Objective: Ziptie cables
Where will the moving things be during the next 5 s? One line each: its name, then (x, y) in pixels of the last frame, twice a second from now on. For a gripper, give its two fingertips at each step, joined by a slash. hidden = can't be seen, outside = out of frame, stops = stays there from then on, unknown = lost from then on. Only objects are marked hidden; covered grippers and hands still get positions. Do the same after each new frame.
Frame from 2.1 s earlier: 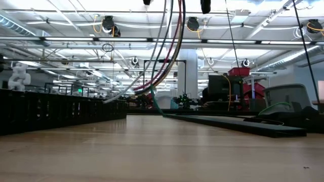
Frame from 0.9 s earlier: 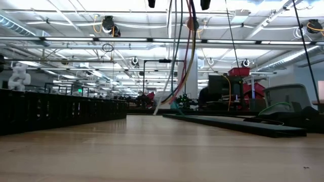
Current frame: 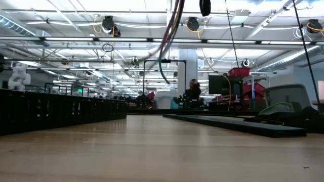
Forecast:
multicolored cable bundle: (170, 33) (167, 62) (157, 79) (128, 76) (149, 101) (183, 105) (187, 116) stops
black zip tie: hidden (159, 55) (145, 54) (122, 51) (165, 95) (183, 100) (196, 114) stops
black slotted cable duct: (58, 110) (58, 110) (58, 110) (52, 110) (44, 110) stops
flat black duct cover: (239, 125) (240, 125) (240, 125) (240, 125) (240, 125) (233, 125) stops
robot's left gripper: outside outside (165, 23)/(165, 23) (122, 14)/(122, 14) (176, 68)/(176, 68) (221, 56)/(222, 53) (218, 46)/(222, 36) (170, 84)/(172, 77) (185, 99)/(192, 96) (193, 102)/(205, 97) (195, 94)/(204, 92)
robot's right gripper: outside outside outside outside outside outside outside (231, 35)/(231, 38) (220, 43)/(220, 46) (226, 46)/(226, 48) (240, 51)/(239, 53)

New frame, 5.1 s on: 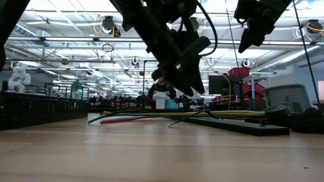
robot's left gripper: (193, 95)/(203, 93) (175, 92)/(179, 93) (158, 79)/(160, 79) (146, 60)/(149, 56) (172, 86)/(176, 80) (196, 105)/(204, 102) (194, 108)/(204, 105) (195, 108)/(205, 105) (177, 52)/(182, 51) (161, 52)/(166, 50) (161, 55)/(164, 53)
robot's right gripper: (240, 51)/(239, 52) (238, 58)/(236, 60) (220, 91)/(218, 91) (203, 97)/(202, 97) (219, 63)/(220, 63) (229, 53)/(230, 53) (229, 53)/(229, 53) (229, 52)/(229, 53) (228, 78)/(226, 79) (200, 103)/(198, 102) (203, 110)/(200, 109)

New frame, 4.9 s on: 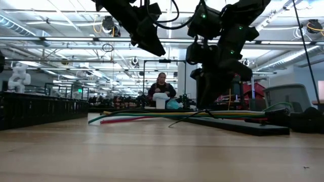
multicolored cable bundle: (187, 116) (187, 116) (187, 116) (187, 116) (187, 116) (187, 116) (186, 116) (185, 113) (178, 108) (172, 104) (167, 102)
black zip tie: (196, 114) (196, 114) (196, 114) (196, 114) (196, 114) (196, 114) (195, 116) (196, 102) (184, 82) (172, 64) (165, 56)
robot's left gripper: (161, 55)/(164, 53) (161, 55)/(164, 53) (159, 56)/(163, 55) (159, 56)/(163, 54) (159, 56)/(163, 54) (159, 56)/(163, 54) (159, 56)/(163, 54) (158, 55)/(162, 54) (152, 50)/(157, 46) (131, 75)/(135, 65) (167, 74)/(167, 61)
robot's right gripper: (200, 108)/(198, 108) (205, 110)/(201, 110) (212, 103)/(207, 101) (214, 104)/(210, 104) (202, 103)/(197, 102) (200, 108)/(196, 107) (200, 120)/(196, 119) (192, 99)/(192, 100) (183, 81)/(183, 81) (170, 65)/(170, 65) (164, 58)/(164, 58)

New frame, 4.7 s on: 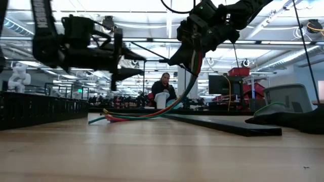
black zip tie: (167, 59) (164, 53) (163, 51) (162, 50) (163, 50) (163, 50) (163, 49) (163, 47) (163, 47) (164, 48) (171, 51)
robot's left gripper: (144, 71)/(147, 60) (164, 85)/(165, 72) (174, 68)/(175, 58) (178, 64)/(178, 55) (171, 72)/(172, 64) (173, 72)/(174, 57) (180, 60)/(181, 45) (180, 61)/(181, 51) (177, 60)/(178, 52) (177, 57)/(177, 56) (183, 55)/(183, 55)
robot's right gripper: (168, 63)/(168, 63) (163, 56)/(163, 56) (161, 53)/(161, 53) (161, 53)/(161, 53) (162, 52)/(162, 52) (162, 53)/(162, 53) (162, 53)/(162, 53) (162, 50)/(162, 50) (162, 50)/(162, 50) (161, 49)/(161, 49) (158, 42)/(158, 42)

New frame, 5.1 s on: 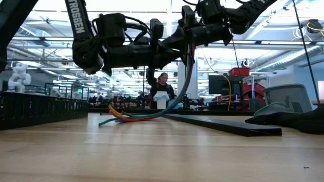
multicolored cable bundle: (170, 100) (171, 101) (170, 103) (166, 105) (160, 105) (160, 104) (159, 104) (159, 103) (158, 102) (154, 98) (155, 99)
black zip tie: (172, 52) (173, 53) (175, 62) (179, 71) (184, 75) (186, 71) (186, 69) stops
flat black duct cover: (226, 125) (226, 125) (224, 125) (207, 124) (175, 121) stops
robot's left gripper: (183, 55)/(183, 55) (185, 63)/(185, 63) (184, 65)/(184, 65) (184, 78)/(184, 78) (188, 71)/(188, 71) (190, 69)/(190, 69) (190, 65)/(190, 65) (190, 65)/(190, 65) (189, 65)/(189, 65) stops
robot's right gripper: (158, 41)/(158, 41) (157, 38)/(157, 38) (167, 31)/(167, 31) (177, 18)/(177, 21) (195, 52)/(195, 56) (188, 62)/(190, 66) (185, 70)/(186, 74) (183, 69)/(184, 72) (186, 73)/(186, 73) (188, 78)/(188, 78) (187, 75)/(188, 79)

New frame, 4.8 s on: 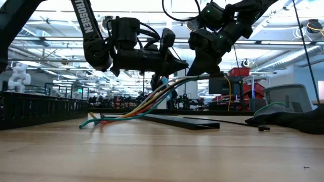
multicolored cable bundle: (154, 98) (156, 101) (158, 103) (158, 103) (158, 103) (158, 103) (157, 103) (156, 102) (155, 101) (154, 100) (157, 110)
black zip tie: (188, 68) (187, 67) (186, 67) (187, 67) (186, 66) (186, 66) (184, 62) (182, 59) (181, 56) (181, 53) (191, 95)
robot's left gripper: (187, 65)/(187, 65) (187, 64)/(187, 64) (189, 64)/(189, 64) (189, 63)/(189, 63) (188, 60)/(188, 60) (187, 61)/(187, 61) (186, 59)/(186, 59) (184, 53)/(184, 53) (182, 52)/(182, 52) (177, 46)/(177, 46) (179, 38)/(180, 33)
robot's right gripper: (187, 76)/(188, 79) (183, 71)/(185, 76) (184, 65)/(186, 70) (186, 64)/(187, 66) (184, 65)/(185, 67) (185, 66)/(185, 66) (182, 63)/(183, 64) (183, 64)/(183, 65) (185, 66)/(185, 66) (183, 67)/(183, 67) (181, 62)/(183, 66)

